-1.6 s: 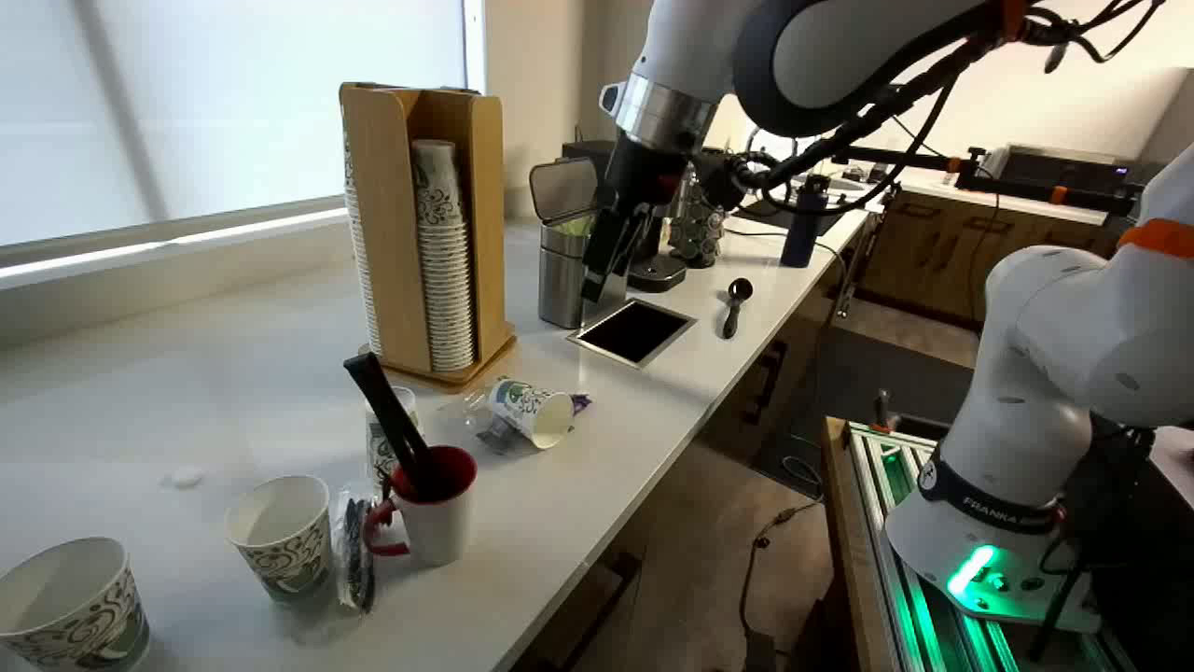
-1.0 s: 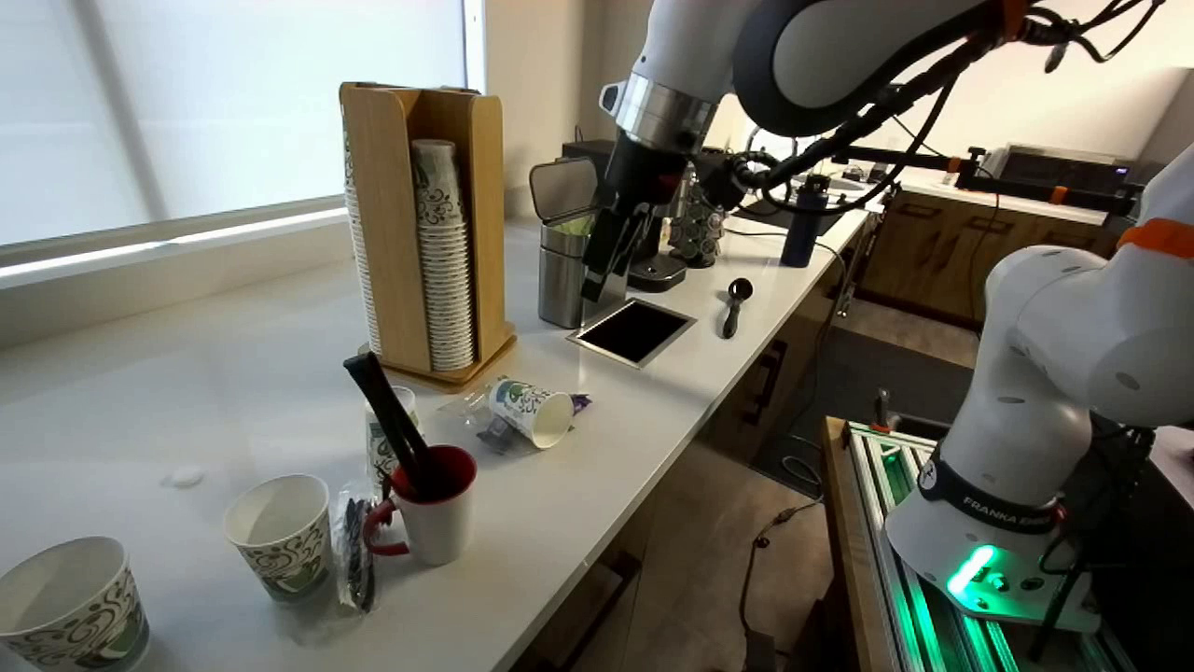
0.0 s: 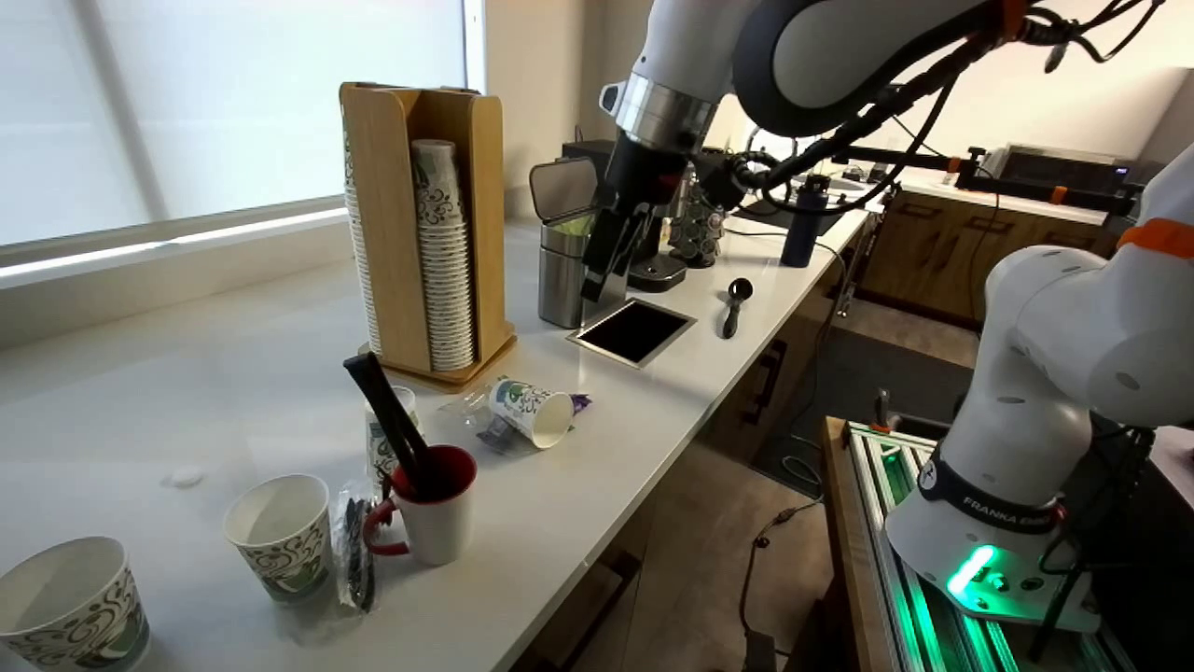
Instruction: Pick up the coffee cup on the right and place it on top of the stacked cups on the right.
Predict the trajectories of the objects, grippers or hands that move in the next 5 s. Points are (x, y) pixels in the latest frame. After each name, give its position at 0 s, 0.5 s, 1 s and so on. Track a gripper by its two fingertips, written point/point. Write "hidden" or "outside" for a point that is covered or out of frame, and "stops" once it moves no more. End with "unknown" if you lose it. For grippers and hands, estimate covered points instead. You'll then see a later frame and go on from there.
gripper: (614, 273)/(590, 298) (614, 273)/(590, 297) (592, 264)/(552, 274) (574, 280)/(529, 290) (570, 280)/(524, 290) (562, 321)/(510, 336) (560, 329)/(508, 346) (562, 345)/(518, 373) (555, 356)/(511, 383) (522, 373)/(473, 392) (519, 377)/(469, 393)

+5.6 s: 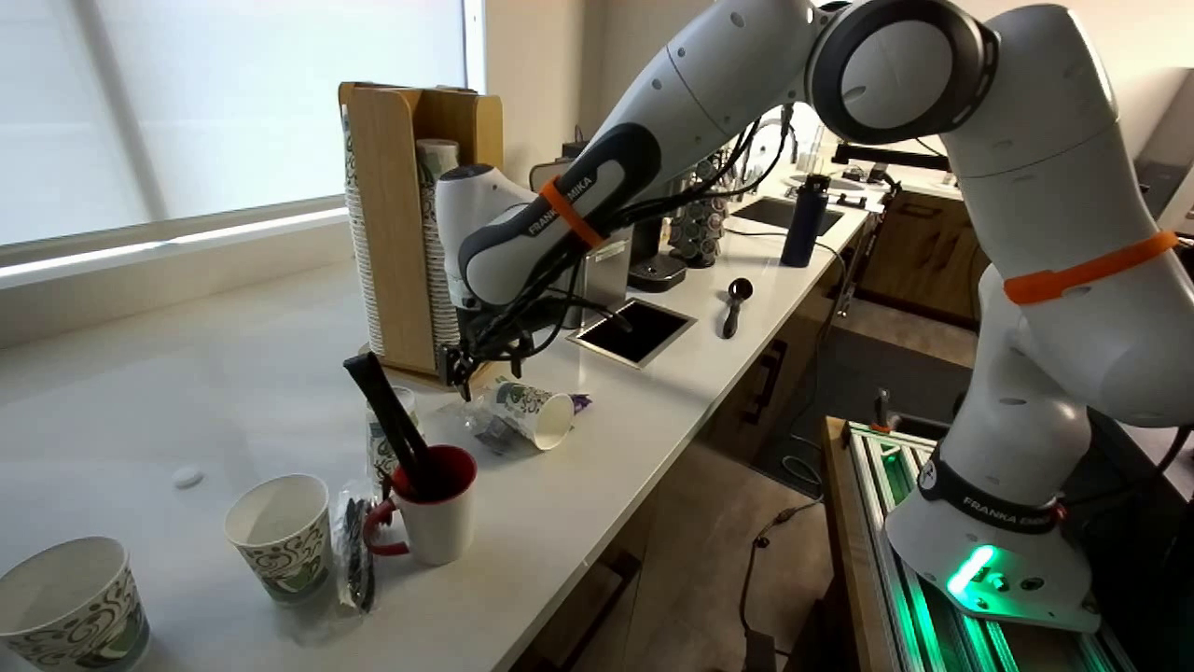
gripper: (515, 375)/(469, 397) (513, 378)/(468, 400) (508, 388)/(464, 410) (517, 398)/(474, 419) (517, 392)/(469, 405) (540, 381)/(491, 390) (544, 384)/(495, 397) (539, 381)/(490, 394) (537, 392)/(489, 407) (531, 399)/(497, 411) (527, 375)/(497, 385)

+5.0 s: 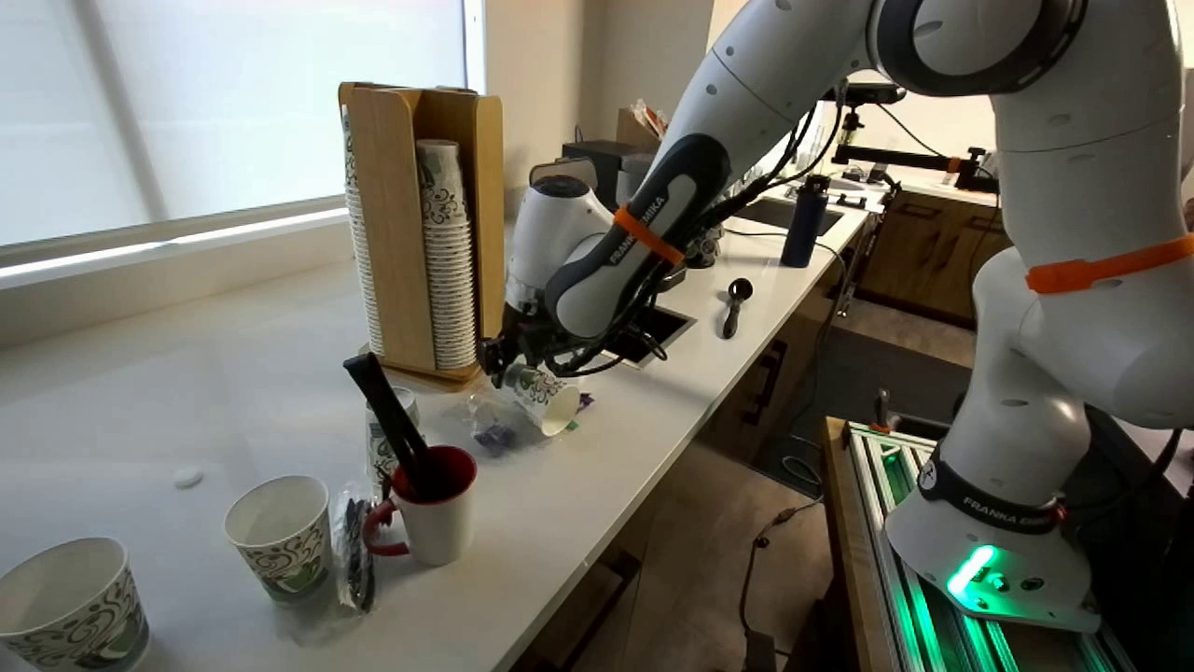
patterned paper coffee cup: (541, 396) (541, 369) (539, 343) (539, 340) (528, 278) (521, 121) (522, 58) (495, 7) (479, 4) (464, 13) (451, 30)
gripper: (527, 375)/(497, 385) (521, 342)/(493, 346) (528, 313)/(504, 311) (529, 310)/(504, 307) (523, 247)/(500, 237) (532, 82)/(511, 54) (540, 23)/outside outside outside outside outside

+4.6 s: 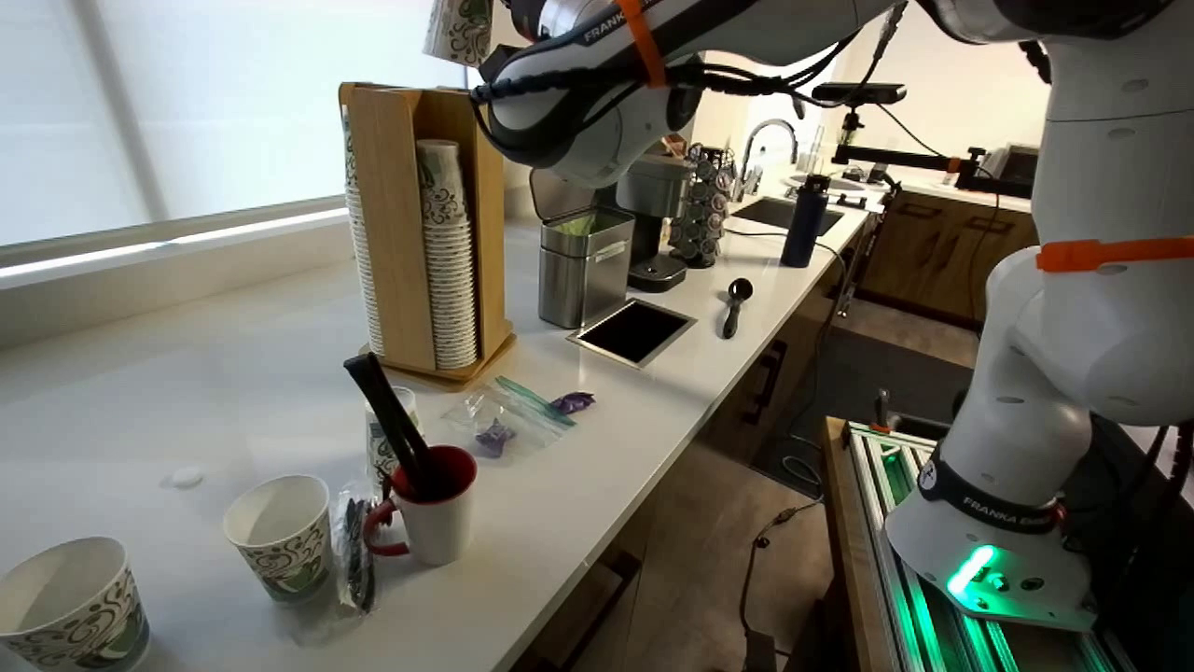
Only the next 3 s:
patterned paper coffee cup: (461, 15) (448, 34) (438, 44) (435, 60) (436, 94) (437, 138) (438, 175)
gripper: outside outside (453, 4)/outside (449, 22)/outside (450, 35)/(414, 14) (458, 52)/(404, 23) (452, 24)/outside

